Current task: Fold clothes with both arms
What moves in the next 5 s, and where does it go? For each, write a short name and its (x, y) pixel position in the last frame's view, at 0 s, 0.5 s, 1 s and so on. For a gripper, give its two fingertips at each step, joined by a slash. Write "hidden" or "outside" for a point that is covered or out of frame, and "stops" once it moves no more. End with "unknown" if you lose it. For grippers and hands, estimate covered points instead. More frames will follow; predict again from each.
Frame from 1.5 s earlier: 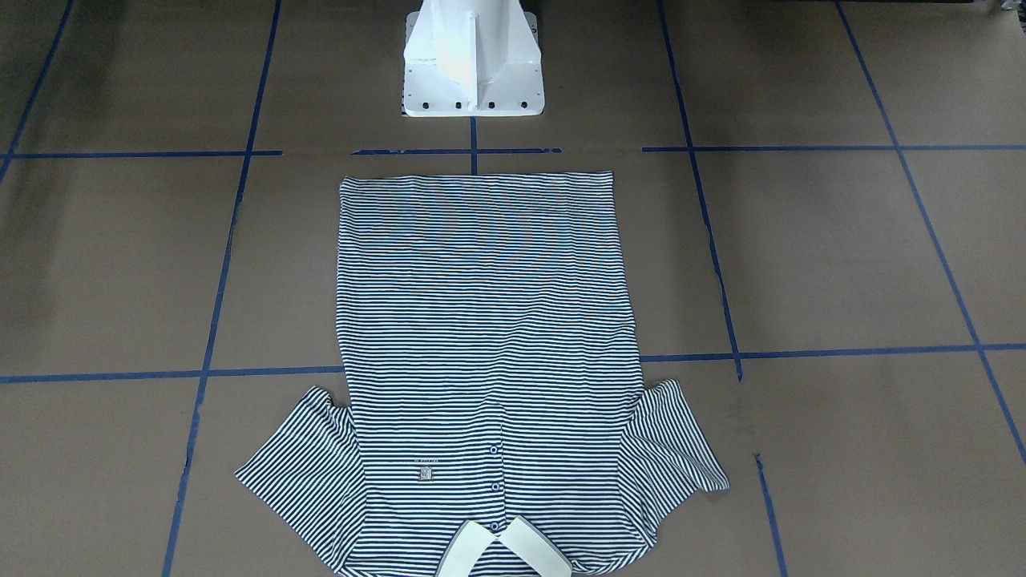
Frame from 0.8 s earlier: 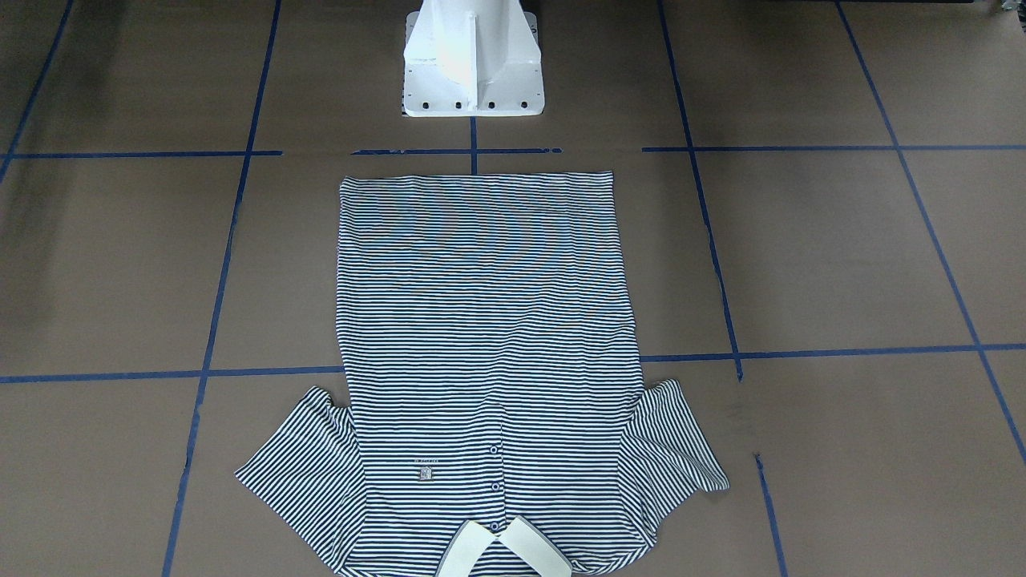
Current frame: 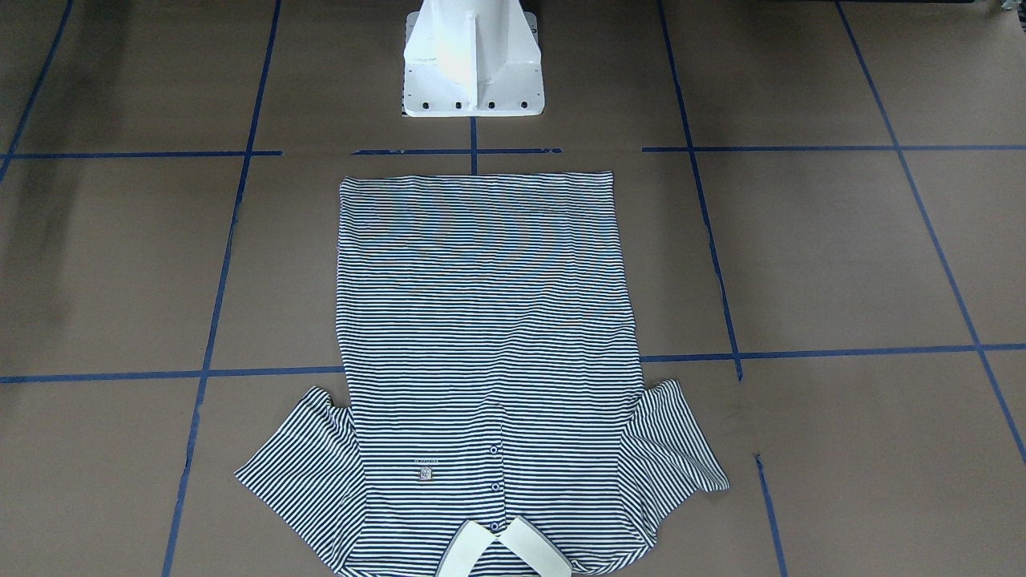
robot's left gripper: outside outside outside outside outside outside outside outside outside outside/(1024, 179) outside/(1014, 186)
robot's right gripper: outside (57, 338)/outside (222, 435)/(162, 430) (268, 466)/(221, 456) (262, 475)/(229, 467) (261, 476)/(229, 469) (245, 475)/(244, 475) (344, 454)/(343, 454) (411, 463)/(411, 463) (409, 486)/(409, 486) (433, 479)/(393, 473)

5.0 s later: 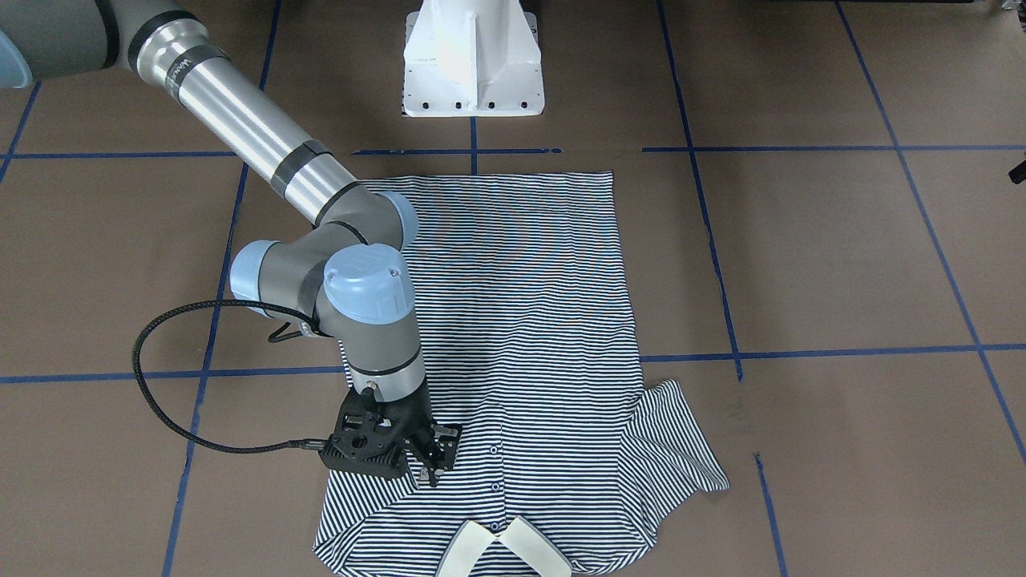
robot's left gripper: outside/(1015, 184) (1024, 295)/(968, 263) (848, 393)/(785, 374) (787, 469)/(735, 448) (750, 484)/(711, 467) (742, 497)/(708, 483) (734, 496)/(701, 483) (716, 492)/(709, 489) (706, 477)/(705, 477) (614, 446)/(613, 446) (603, 478)/(601, 477)
robot's right gripper: (433, 482)/(394, 476) (416, 399)/(353, 395) (325, 349)/(263, 350) (287, 323)/(227, 327) (285, 322)/(224, 326) (281, 323)/(220, 327) (277, 325)/(217, 328) (275, 327)/(215, 330) (274, 328)/(214, 331) (268, 330)/(209, 333) (260, 339)/(204, 346)

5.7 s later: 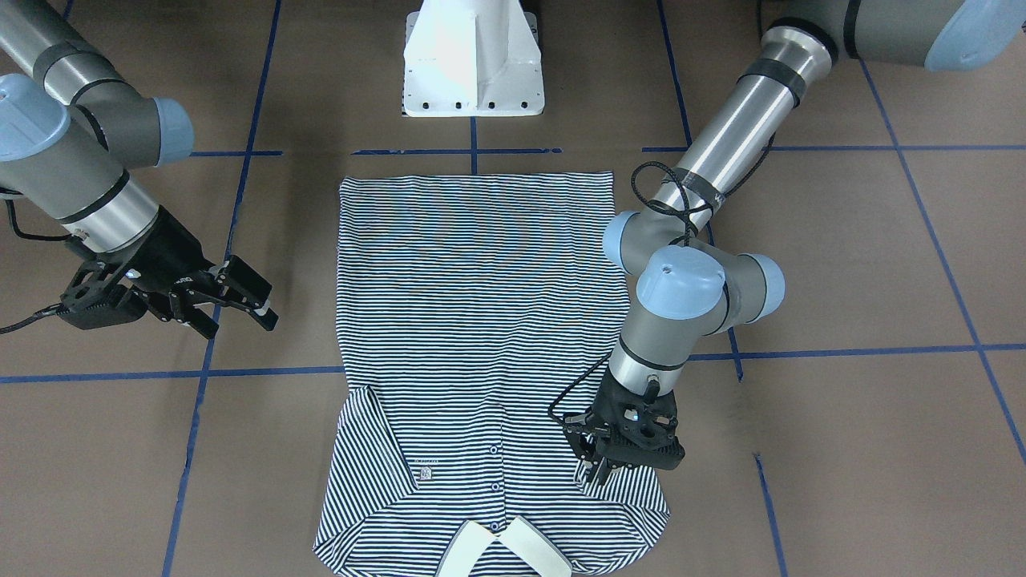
robot's left gripper: (594, 484)/(590, 483) (588, 417)/(550, 404) (639, 308)/(603, 291) (656, 295)/(615, 276) (657, 295)/(616, 276) (658, 295)/(617, 277) (663, 261)/(623, 247) (624, 173)/(591, 169) (618, 164)/(587, 165) (619, 170)/(593, 172) (614, 172)/(600, 173)
robot's right gripper: (274, 325)/(219, 334) (344, 271)/(292, 272) (392, 192)/(342, 183) (373, 186)/(336, 172) (363, 192)/(332, 178) (350, 186)/(347, 184) (350, 171)/(350, 171) stops

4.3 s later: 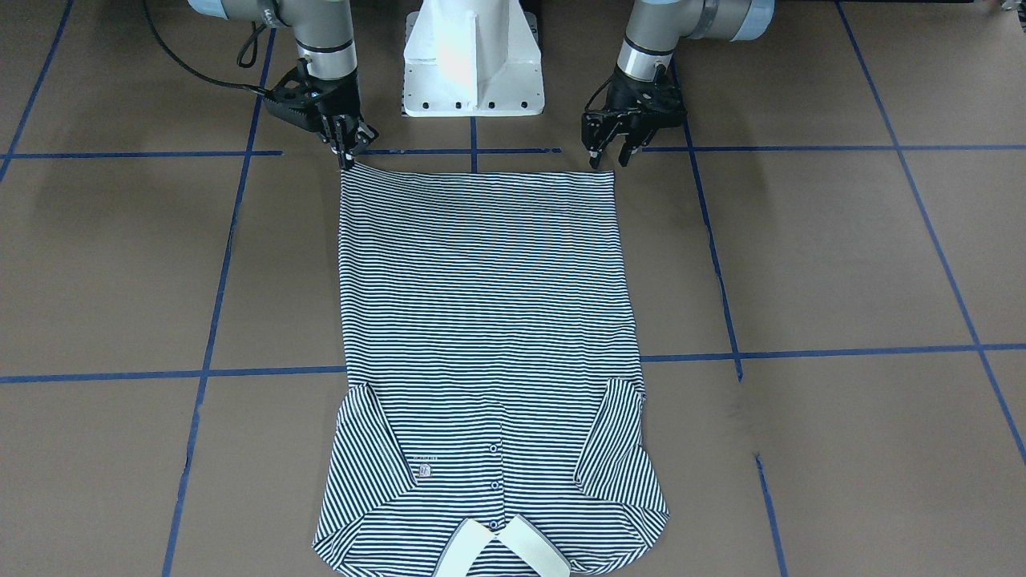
robot's left gripper: (620, 168)/(591, 170) (613, 172)/(600, 173) (612, 173)/(602, 174) (607, 174)/(603, 174) (600, 168)/(600, 168) (606, 168)/(602, 168) (616, 174)/(599, 175) (616, 176)/(600, 177) (617, 178)/(602, 180) (613, 179)/(603, 180) (603, 180)/(603, 180)

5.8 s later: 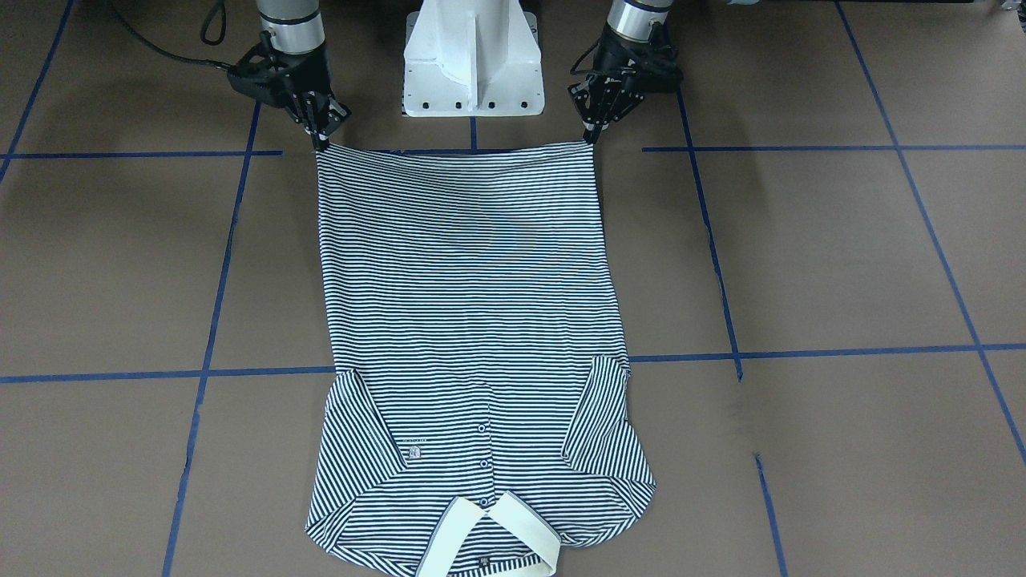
striped polo shirt: (475, 361) (474, 341) (473, 322) (474, 324) (477, 348) (478, 361) stops
robot's left gripper: (588, 145)/(587, 145) (582, 84)/(582, 84) (579, 84)/(578, 84) (601, 185)/(600, 185) (638, 296)/(638, 296) (646, 354)/(645, 354) (648, 375)/(647, 375) (645, 383)/(643, 383) (650, 387)/(635, 390) (644, 364)/(628, 366) (649, 355)/(633, 356)
robot's right gripper: (324, 149)/(323, 148) (314, 106)/(313, 106) (318, 115)/(317, 114) (329, 219)/(328, 219) (309, 332)/(308, 332) (305, 411)/(304, 410) (311, 429)/(310, 429) (309, 434)/(308, 433) (321, 431)/(317, 429) (340, 365)/(314, 356) (348, 295)/(320, 283)

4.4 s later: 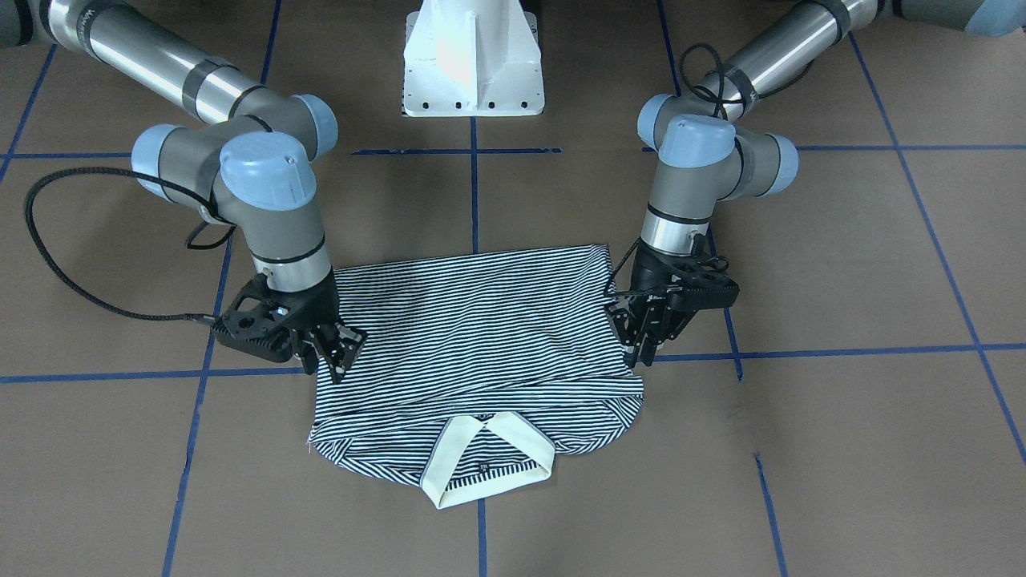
striped polo shirt: (478, 364) (478, 364) (478, 364) (478, 364) (478, 364) (459, 342) (436, 312) (411, 259) (393, 220) stops
robot's left gripper: (644, 368)/(628, 370) (649, 355)/(633, 357) (650, 355)/(634, 356) (650, 355)/(635, 356) (651, 355)/(635, 357) (650, 354)/(634, 356) (636, 343)/(621, 344) (603, 290)/(586, 289) (581, 235)/(559, 235) (570, 209)/(544, 214) (568, 204)/(542, 210)
robot's right gripper: (340, 380)/(315, 372) (346, 302)/(317, 289) (346, 285)/(321, 273) (340, 286)/(320, 275) (339, 289)/(323, 279) (326, 275)/(326, 275) (326, 175)/(325, 175) (326, 79)/(321, 77) (335, 102)/(300, 83) (333, 145)/(288, 120) (335, 154)/(290, 128)

